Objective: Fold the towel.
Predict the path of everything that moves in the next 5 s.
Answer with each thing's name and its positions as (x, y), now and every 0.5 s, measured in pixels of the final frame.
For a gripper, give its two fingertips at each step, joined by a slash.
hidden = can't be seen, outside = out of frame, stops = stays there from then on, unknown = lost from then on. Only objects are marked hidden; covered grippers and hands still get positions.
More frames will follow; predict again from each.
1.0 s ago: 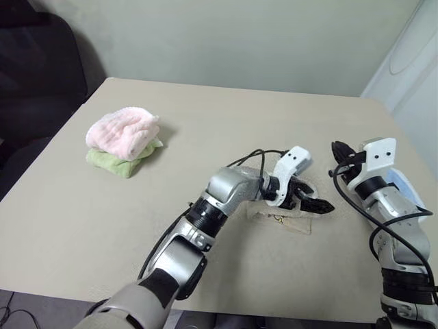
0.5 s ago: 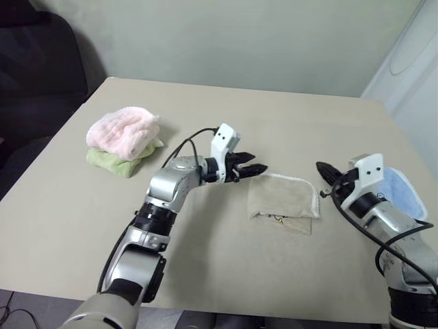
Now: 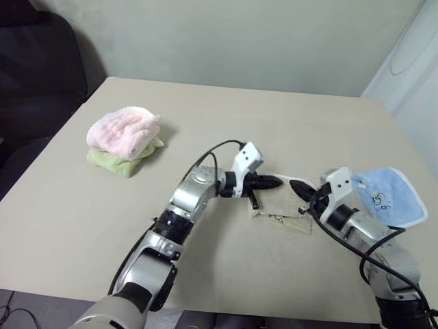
beige towel: (283, 202) (279, 203) (279, 202) (279, 202) (278, 201) (273, 200) (272, 201) (357, 154) (393, 164) (393, 182) (392, 181)
left gripper: (283, 183)/(281, 180) (278, 199)/(275, 197) (251, 177)/(248, 176) (236, 177)/(233, 175) (234, 175)/(231, 174) (236, 174)/(233, 173) (237, 174)/(234, 173) (238, 173)/(236, 172) (240, 172)/(237, 171) (241, 172)/(238, 171) (224, 167)/(222, 165)
right gripper: (289, 181)/(292, 180) (285, 198)/(288, 197) (299, 191)/(306, 187) (306, 196)/(322, 195) (286, 202)/(298, 205) (280, 199)/(284, 203) (282, 200)/(285, 203) (369, 155)/(371, 159) (402, 163)/(404, 169) (396, 182)/(400, 188) outside

